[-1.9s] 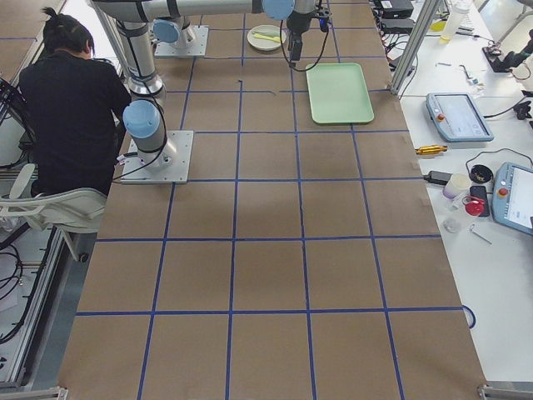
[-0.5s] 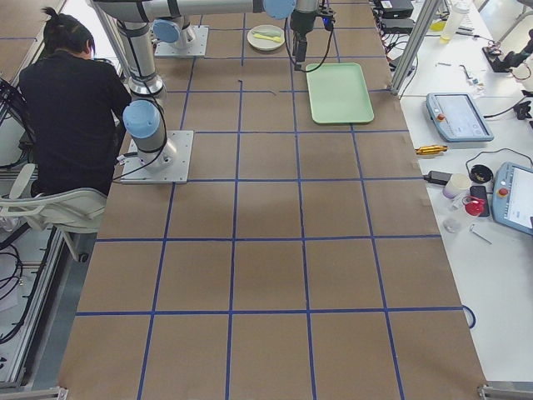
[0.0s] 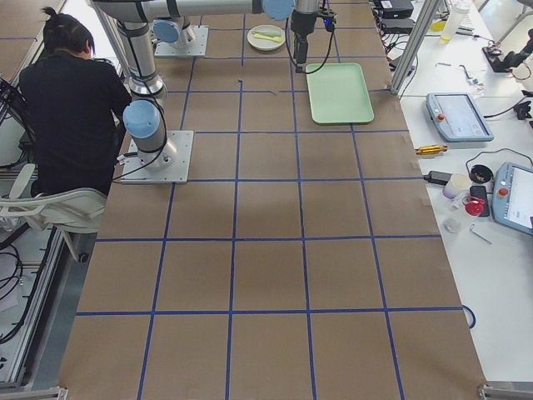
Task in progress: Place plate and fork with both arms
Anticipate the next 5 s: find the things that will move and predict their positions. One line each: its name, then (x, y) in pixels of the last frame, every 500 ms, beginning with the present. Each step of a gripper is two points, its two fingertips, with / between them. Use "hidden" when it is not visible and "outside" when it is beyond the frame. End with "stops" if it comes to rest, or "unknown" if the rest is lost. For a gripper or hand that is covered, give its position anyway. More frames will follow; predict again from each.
white round plate: (266, 38) (266, 38) (266, 38) (266, 38) (266, 38) (266, 38) (266, 38) (266, 37) (266, 37) (284, 43) (307, 50)
yellow plastic fork: (267, 38) (267, 38) (267, 38) (267, 38) (267, 38) (267, 38) (267, 38) (267, 37) (269, 37) (286, 44) (307, 52)
pale green spoon: (268, 33) (268, 33) (268, 33) (268, 33) (268, 33) (268, 33) (268, 33) (268, 33) (270, 33) (287, 39) (308, 47)
left gripper: (299, 73)/(299, 69) (299, 73)/(299, 69) (299, 73)/(299, 69) (296, 73)/(296, 69) (295, 75)/(295, 71) (294, 78)/(294, 74) (293, 81)/(293, 77) stops
right gripper: outside outside outside outside outside outside (268, 27)/(268, 24) (268, 26)/(268, 23) (272, 26)/(272, 23) (287, 32)/(287, 30) (305, 41)/(304, 38)

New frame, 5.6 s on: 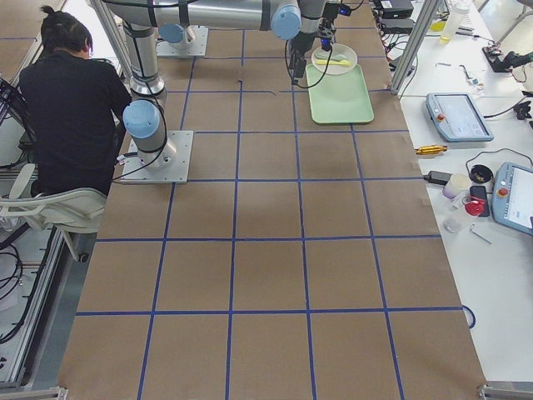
white round plate: (334, 59) (345, 73) (342, 80) (338, 87) (336, 90) stops
yellow plastic fork: (333, 62) (343, 77) (340, 84) (335, 90) stops
pale green spoon: (332, 57) (341, 71) (338, 78) (334, 84) (332, 86) stops
left gripper: (295, 84)/(295, 80) (295, 84)/(295, 80) (295, 85)/(295, 81) (295, 86)/(295, 81) (303, 86)/(303, 82) (314, 87)/(314, 83) (325, 88)/(325, 83) (328, 91)/(328, 86) (331, 94)/(331, 89) (334, 97)/(334, 92) (332, 99)/(332, 94)
right gripper: (326, 51)/(325, 47) (335, 63)/(333, 60) (331, 70)/(330, 66) (327, 76)/(325, 72) (325, 78)/(323, 74) stops

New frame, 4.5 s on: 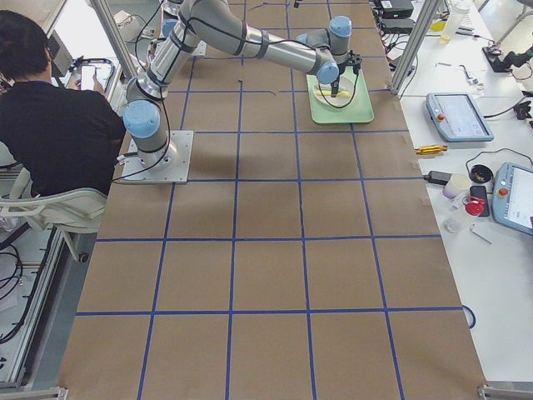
yellow plastic fork: (333, 93) (333, 93) (333, 93) (333, 93) (333, 93) (334, 93) (334, 93) (338, 97) (341, 101) (343, 106) (341, 113)
left gripper: (334, 97)/(334, 93) (332, 99)/(332, 94) (331, 100)/(331, 94) (330, 100)/(330, 94) (330, 99)/(330, 94) (331, 97)/(331, 94) (331, 96)/(331, 93) (335, 100)/(335, 98) (339, 104)/(339, 102) (341, 109)/(341, 106) (338, 116)/(338, 112)

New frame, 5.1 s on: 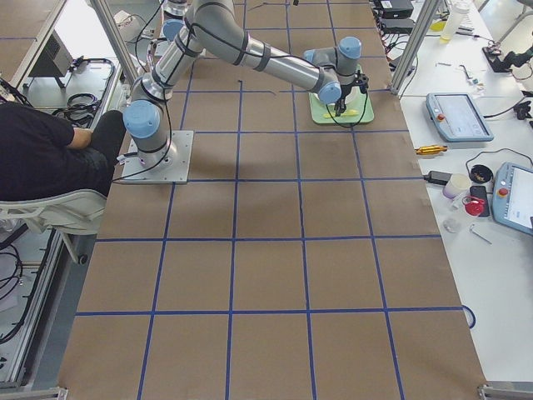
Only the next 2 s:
left gripper: (338, 117)/(338, 112) (332, 104)/(332, 100) (325, 92)/(325, 87) (309, 80)/(309, 76) (293, 69)/(293, 64)
right gripper: (325, 80)/(321, 75) (321, 67)/(318, 61) (317, 54)/(314, 49) outside outside

